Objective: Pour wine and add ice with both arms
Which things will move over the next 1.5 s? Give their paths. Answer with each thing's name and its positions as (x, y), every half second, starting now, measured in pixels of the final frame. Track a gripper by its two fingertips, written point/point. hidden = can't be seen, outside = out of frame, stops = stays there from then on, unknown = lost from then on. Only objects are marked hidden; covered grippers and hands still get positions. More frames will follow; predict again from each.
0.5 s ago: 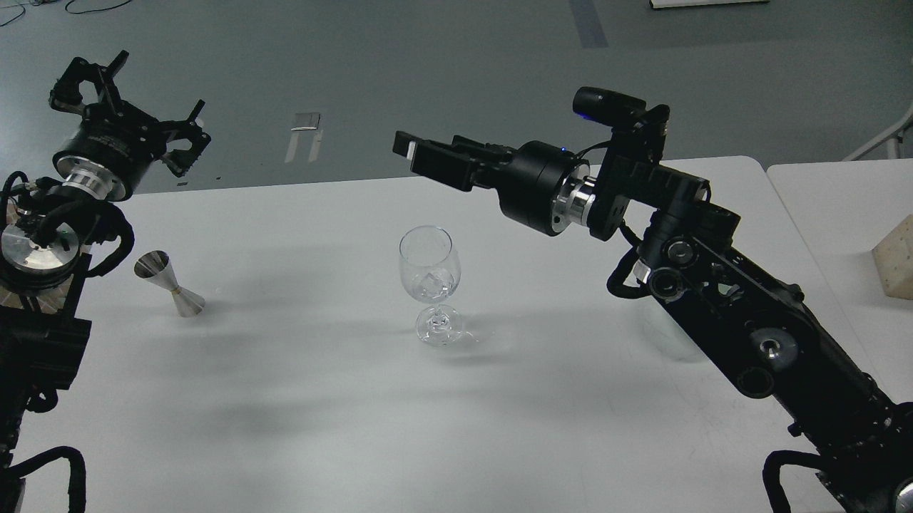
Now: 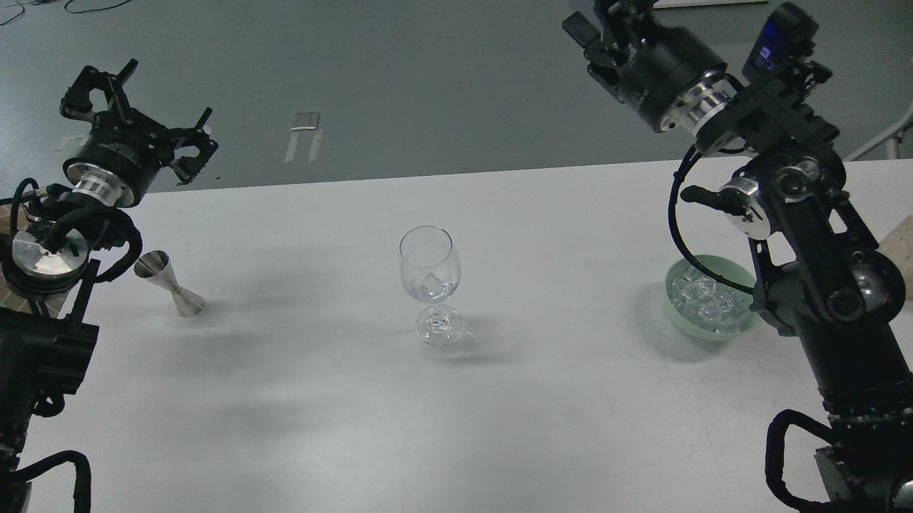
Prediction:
robot's left gripper: (134, 64)/(203, 108) (129, 70)/(198, 112) (175, 54)/(237, 99) (193, 51)/(252, 96)
robot's right gripper: outside/(565, 21) outside outside outside

